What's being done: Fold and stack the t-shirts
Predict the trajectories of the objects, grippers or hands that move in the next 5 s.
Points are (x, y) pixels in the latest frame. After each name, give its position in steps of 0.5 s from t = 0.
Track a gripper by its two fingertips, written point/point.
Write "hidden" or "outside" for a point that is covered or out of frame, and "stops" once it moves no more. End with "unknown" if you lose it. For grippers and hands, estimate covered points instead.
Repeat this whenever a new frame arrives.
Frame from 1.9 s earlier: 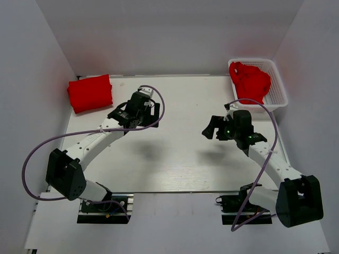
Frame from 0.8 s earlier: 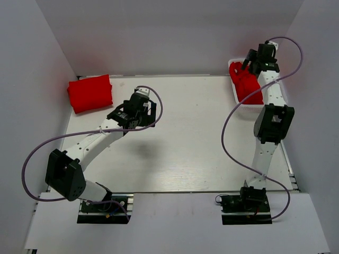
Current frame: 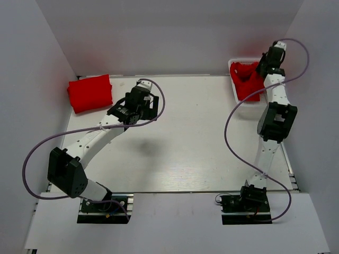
red t-shirt: (249, 80) (250, 51) (177, 107) (169, 131) (168, 133) (168, 133) (168, 133) (169, 133) (162, 113) (162, 88) (160, 115)
robot's left gripper: (136, 110)/(154, 113) (135, 99)/(153, 98) (119, 115)/(136, 110) (116, 136)/(133, 132) (116, 139)/(133, 135) (119, 149)/(134, 144) (125, 143)/(133, 140) (134, 137)/(134, 137) (122, 91)/(122, 91) (94, 61)/(94, 61) (91, 52)/(91, 52)
robot's right gripper: (260, 68)/(260, 68) (244, 14)/(244, 14) (202, 65)/(202, 65) (187, 137)/(197, 133) (202, 115)/(217, 110) (207, 137)/(222, 136) (205, 143)/(220, 143) (210, 146)/(211, 146) (228, 104)/(228, 104) (275, 72)/(275, 72) (314, 73)/(314, 73)

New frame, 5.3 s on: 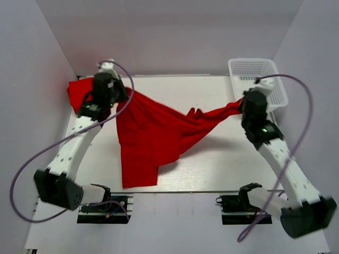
red t-shirt: (159, 132) (160, 134) (160, 134) (160, 134) (160, 134) (160, 134) (161, 134) (161, 133) (161, 133) (167, 125) (175, 101)
robot's left gripper: (126, 90)/(126, 90) (123, 102)/(138, 98) (122, 106)/(138, 103) (147, 148)/(160, 147) (150, 155)/(161, 154) (149, 157)/(156, 156) (158, 149)/(158, 149) (157, 129)/(157, 129) (154, 128)/(154, 128) (146, 98)/(146, 98) (93, 51)/(93, 51)
robot's right gripper: (248, 99)/(248, 99) (218, 104)/(233, 106) (219, 101)/(236, 104) (222, 117)/(239, 120) (224, 118)/(241, 121) (226, 119)/(243, 122) (225, 121)/(242, 124) (224, 127)/(240, 126) (226, 126)/(226, 126) (233, 98)/(233, 98) (267, 57)/(267, 57)

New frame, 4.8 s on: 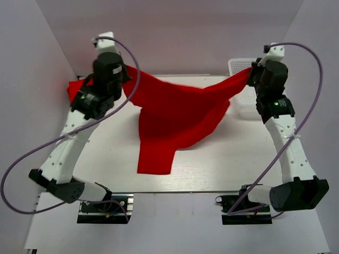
red t-shirt: (177, 112) (171, 82) (184, 106) (165, 125) (167, 140) (168, 140) (169, 137) stops
robot's left gripper: (119, 66)/(119, 66) (57, 36)/(57, 36) outside (66, 10)/(66, 10) (127, 80)/(127, 80) (132, 79)/(132, 79) (121, 74)/(135, 71) (127, 89)/(143, 87) (128, 133)/(144, 129) (128, 136)/(143, 132) (127, 139)/(142, 135)
robot's right gripper: (253, 70)/(253, 70) (295, 45)/(295, 45) (338, 63)/(338, 63) (263, 73)/(263, 73) (219, 110)/(219, 110) (214, 99)/(214, 99) (207, 84)/(220, 88) (203, 110)/(218, 110) (202, 117)/(216, 118) (205, 116)/(210, 116) (206, 111)/(206, 111)

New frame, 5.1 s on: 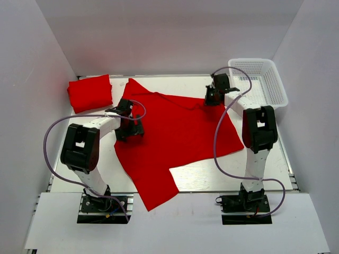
red t-shirt: (169, 137) (171, 133) (171, 131) (171, 131) (171, 131) (169, 124) (168, 117) stops
robot's left gripper: (126, 140)/(142, 136) (125, 139)/(141, 135) (125, 139)/(141, 135) (127, 124)/(142, 120) (127, 115)/(142, 112) (134, 94)/(148, 91) (136, 90)/(149, 88) (118, 129)/(134, 122) (114, 182)/(129, 171) (117, 178)/(129, 168) (122, 175)/(126, 172)
robot's right gripper: (205, 104)/(205, 104) (207, 80)/(207, 80) (205, 69)/(217, 74) (193, 80)/(206, 80) (202, 110)/(216, 112) (202, 116)/(216, 118) (200, 104)/(214, 105) (211, 121)/(226, 123) (213, 128)/(228, 130) stops

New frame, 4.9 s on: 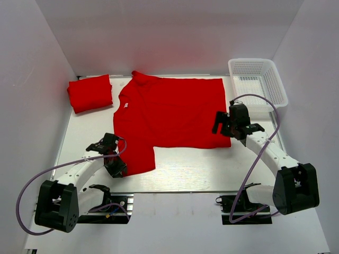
red t-shirt: (167, 117) (167, 117) (167, 117) (167, 116) (168, 116) (170, 113) (171, 109) (173, 105) (173, 103) stops
robot's left gripper: (122, 176)/(126, 173) (127, 171)/(127, 171) (124, 165)/(124, 165) (122, 163)/(122, 163) (124, 160)/(124, 160) (130, 133)/(130, 133) (135, 111)/(135, 111) (129, 104)/(129, 104) (127, 94)/(127, 94) (130, 84)/(130, 84) (131, 81)/(131, 81)
robot's right gripper: (213, 129)/(229, 132) (217, 133)/(233, 137) (219, 139)/(235, 145) (223, 145)/(236, 151) (229, 146)/(229, 146) (227, 141)/(227, 141) (227, 126)/(227, 126) (229, 114)/(229, 114) (229, 108)/(229, 108) (226, 105)/(226, 105) (226, 103)/(226, 103)

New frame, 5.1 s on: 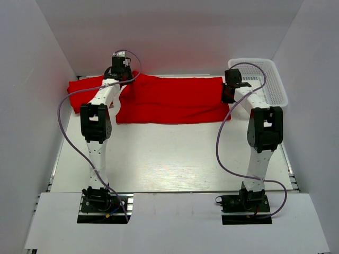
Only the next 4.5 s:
red t-shirt: (173, 100) (173, 98) (173, 98) (173, 98) (172, 111) (168, 130) (165, 142) stops
robot's left gripper: (131, 80)/(131, 80) (126, 75)/(134, 74) (121, 81)/(136, 77) (126, 115)/(140, 110) (123, 129)/(137, 123) (116, 174)/(131, 165) (113, 122)/(129, 113) (123, 112)/(132, 108) (123, 113)/(130, 110) (128, 112)/(129, 111)
robot's right gripper: (226, 102)/(226, 102) (224, 103)/(228, 103) (209, 96)/(223, 97) (204, 111)/(217, 112) (207, 120)/(220, 123) (209, 149)/(223, 153) (208, 123)/(223, 126) (210, 103)/(225, 106) (209, 100)/(223, 103) (208, 101)/(222, 105)

